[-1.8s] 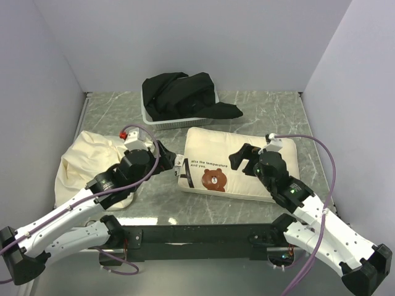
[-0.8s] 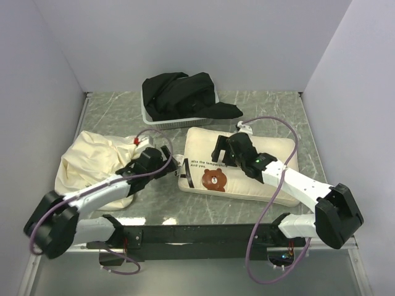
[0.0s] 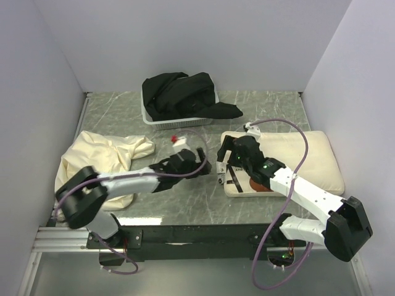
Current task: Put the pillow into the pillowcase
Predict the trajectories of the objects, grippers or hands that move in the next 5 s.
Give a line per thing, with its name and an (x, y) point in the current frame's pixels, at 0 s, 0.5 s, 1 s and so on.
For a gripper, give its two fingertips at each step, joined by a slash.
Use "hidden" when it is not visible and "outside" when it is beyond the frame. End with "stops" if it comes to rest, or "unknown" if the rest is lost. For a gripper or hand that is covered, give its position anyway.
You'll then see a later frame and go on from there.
cream pillowcase: (96, 168) (96, 168) (96, 169) (110, 166) (125, 163) (136, 160) (136, 161) (143, 155) (138, 144) (122, 142) (130, 152)
robot's left gripper: (192, 169)/(210, 166) (131, 177)/(144, 160) (119, 196)/(128, 178) (124, 178)/(124, 178) (125, 183)/(138, 167) (130, 190)/(143, 175) (132, 198)/(143, 180) (143, 186)/(144, 185) (81, 119)/(81, 119) (34, 96)/(34, 96) (145, 84)/(145, 84)
robot's right gripper: (219, 153)/(238, 156) (193, 163)/(212, 162) (147, 155)/(164, 152) (146, 146)/(148, 146) (176, 120)/(176, 120) (187, 118)/(187, 118) (188, 118)/(188, 118) (189, 118)/(189, 118) (223, 97)/(223, 97) (239, 91)/(239, 91) (189, 119)/(208, 117)

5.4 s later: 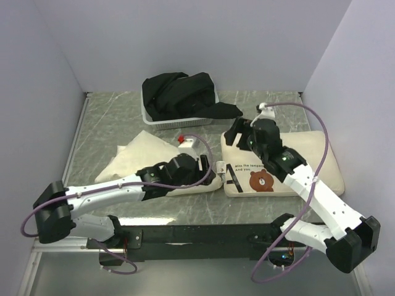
cream pillowcase: (156, 169) (157, 169) (158, 170) (159, 171) (163, 175) (163, 179) (160, 178) (154, 174) (150, 129) (151, 101) (122, 109)
robot's left gripper: (200, 173)/(215, 174) (153, 160)/(167, 149) (146, 166)/(157, 155) (144, 168)/(157, 156) (149, 173)/(165, 163) (143, 154)/(157, 147) (148, 154)/(158, 151) (136, 148)/(136, 148) (80, 87)/(80, 87) (48, 66)/(48, 66) (16, 49)/(16, 49)
robot's right gripper: (225, 134)/(244, 137) (192, 154)/(207, 152) (187, 156)/(189, 156) (176, 175)/(176, 175) (173, 211)/(186, 202) (199, 183)/(213, 180) (211, 191)/(224, 190) (216, 189)/(217, 189) (220, 107)/(220, 107) (250, 44)/(250, 44) (183, 38)/(183, 38)

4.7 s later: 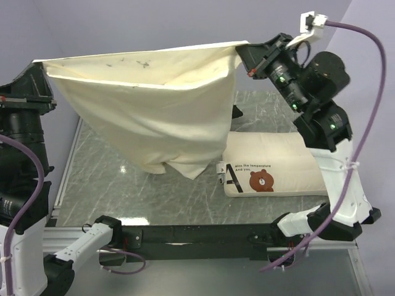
cream pillowcase: (154, 102) (92, 115) (106, 120) (130, 150) (140, 156) (145, 162) (145, 162) (144, 162) (145, 167) (146, 171) (146, 171)
robot's left gripper: (36, 59)/(36, 59) outside (60, 73)/(60, 73) (153, 162)/(153, 162) (179, 199)/(184, 198) (182, 188)/(195, 185) (188, 180)/(206, 181) (196, 184)/(208, 184) (198, 199)/(211, 200) (196, 191)/(214, 193) (209, 185)/(221, 190)
robot's right gripper: (239, 44)/(239, 44) (139, 65)/(139, 65) (181, 50)/(181, 50) (208, 121)/(208, 121) (212, 116)/(226, 117) (222, 106)/(242, 109) (231, 140)/(250, 143) (227, 162)/(245, 163) (239, 160)/(239, 160) (253, 156)/(253, 156) (260, 151)/(260, 151)

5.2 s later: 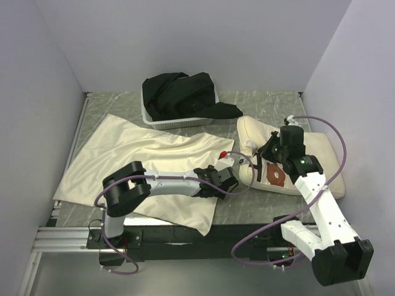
cream pillow with bear print: (288, 160) (288, 161) (287, 163) (286, 164) (285, 165) (285, 166) (273, 176) (268, 178) (264, 177) (256, 172) (252, 169)
robot's left gripper: (210, 186)/(221, 191) (214, 187)/(217, 188) (210, 181)/(213, 182) (211, 181)/(218, 183) (214, 184)/(218, 185) (213, 182)/(213, 182) (202, 166)/(202, 166) (202, 156)/(202, 156) (209, 165)/(209, 165) (205, 178)/(205, 178) (208, 181)/(208, 181)
robot's right gripper: (261, 150)/(261, 150) (261, 151)/(261, 151) (257, 158)/(257, 158) (255, 159)/(255, 159) (255, 159)/(255, 159) (254, 161)/(254, 161) (237, 186)/(237, 186) (234, 190)/(234, 190) (229, 181)/(229, 181) (221, 169)/(221, 169) (218, 161)/(218, 161)

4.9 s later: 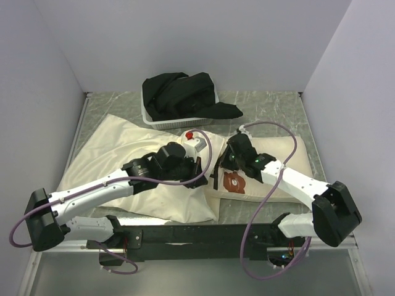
cream pillow with bear print: (253, 170) (248, 170) (244, 171) (240, 172) (233, 175) (234, 172) (222, 163) (214, 173) (211, 180) (204, 180) (191, 186)
cream pillowcase: (144, 170) (144, 170) (144, 170) (145, 171) (146, 174) (144, 176) (144, 168) (139, 174) (136, 179) (133, 174) (128, 169)
robot's left gripper: (207, 182)/(207, 182) (220, 163)/(220, 163) (214, 159)/(214, 159) (213, 160)/(213, 160) (224, 159)/(224, 159) (212, 160)/(212, 160) (220, 142)/(220, 142) (185, 175)/(188, 175) (168, 175)/(184, 172) (171, 165)/(171, 165) (165, 155)/(182, 153)
robot's right gripper: (218, 161)/(218, 161) (207, 167)/(209, 168) (233, 159)/(251, 169) (240, 166)/(240, 166) (232, 164)/(232, 164) (222, 164)/(222, 164) (217, 155)/(217, 155) (202, 170)/(213, 175) (246, 143)/(263, 153) (235, 161)/(236, 161) (231, 181)/(231, 181)

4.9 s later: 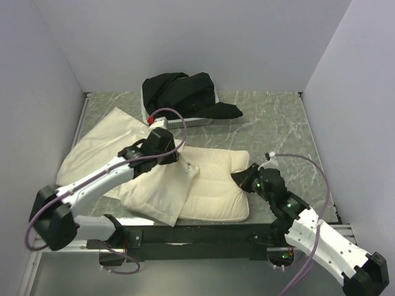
cream pillow with bear print: (192, 183) (188, 198) (188, 198) (189, 198) (192, 197) (191, 198) stops
cream pillowcase: (128, 166) (125, 181) stops
robot's left gripper: (171, 156)/(178, 155) (183, 146)/(200, 151) (175, 166)/(186, 171) (200, 158)/(200, 158) (185, 153)/(200, 159) (176, 167)/(190, 172) (183, 177)/(184, 177) (193, 163)/(198, 164) (182, 172)/(198, 169) (181, 177)/(195, 175) (182, 181)/(182, 180)
robot's right gripper: (231, 176)/(232, 176) (229, 186)/(229, 186) (229, 186)/(230, 187) (229, 186)/(230, 186) (231, 181)/(231, 182) (230, 185)/(231, 185) stops

